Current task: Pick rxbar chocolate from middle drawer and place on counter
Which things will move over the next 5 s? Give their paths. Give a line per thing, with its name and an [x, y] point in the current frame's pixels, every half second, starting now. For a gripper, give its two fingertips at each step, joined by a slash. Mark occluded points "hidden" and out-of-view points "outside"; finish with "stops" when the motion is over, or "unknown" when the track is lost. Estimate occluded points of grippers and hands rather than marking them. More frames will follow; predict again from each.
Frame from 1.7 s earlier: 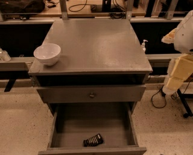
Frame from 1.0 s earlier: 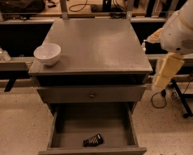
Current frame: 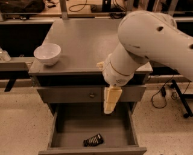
robot gripper with yellow fingers: [97, 65]/[108, 112] [90, 77]/[106, 120] [84, 88]/[105, 128] [79, 97]/[103, 133] [68, 104]/[93, 137] [63, 112]/[84, 143] [63, 116]/[84, 144] [66, 119]/[89, 143] [67, 121]/[92, 141] [67, 121]/[93, 142] [71, 123]/[91, 141]

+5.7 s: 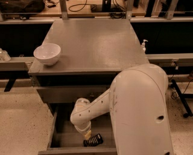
black chocolate rxbar: [93, 141] [93, 141] [93, 141] [93, 141] [93, 141] [93, 141] [93, 141] [93, 141] [92, 140] [91, 139] [89, 136]
robot gripper with yellow fingers: [75, 125]/[87, 139] [75, 127]/[87, 142] [75, 128]/[89, 145] [76, 129]/[91, 146] [76, 130]/[92, 146] [77, 131]/[94, 146] [77, 132]/[96, 146] [77, 133]/[96, 146] [78, 133]/[95, 146] [82, 137]/[93, 145] [82, 134]/[92, 141]

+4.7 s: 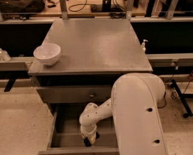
black chocolate rxbar: [91, 139] [88, 134] [89, 128] [90, 114] [92, 112] [92, 110] [94, 106] [95, 92] [101, 73] [106, 57] [108, 48]
robot gripper with yellow fingers: [84, 138]/[92, 144] [82, 132]/[91, 139] [82, 126]/[92, 134] [83, 112]/[94, 120] [85, 110]/[97, 118] [85, 108]/[97, 116] [86, 103]/[100, 111] [84, 91]/[101, 98] [90, 74]/[107, 80] [95, 59]/[111, 65] [97, 47]/[111, 55]

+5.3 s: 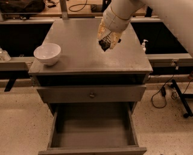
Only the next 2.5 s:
black chocolate rxbar: [109, 41] [106, 43] [102, 42] [99, 49] [95, 55] [93, 59]
robot gripper with yellow fingers: [98, 40]/[111, 48] [97, 39]/[106, 49] [94, 36]/[101, 48] [92, 29]/[104, 51] [89, 22]/[106, 53] [88, 18]/[108, 55]

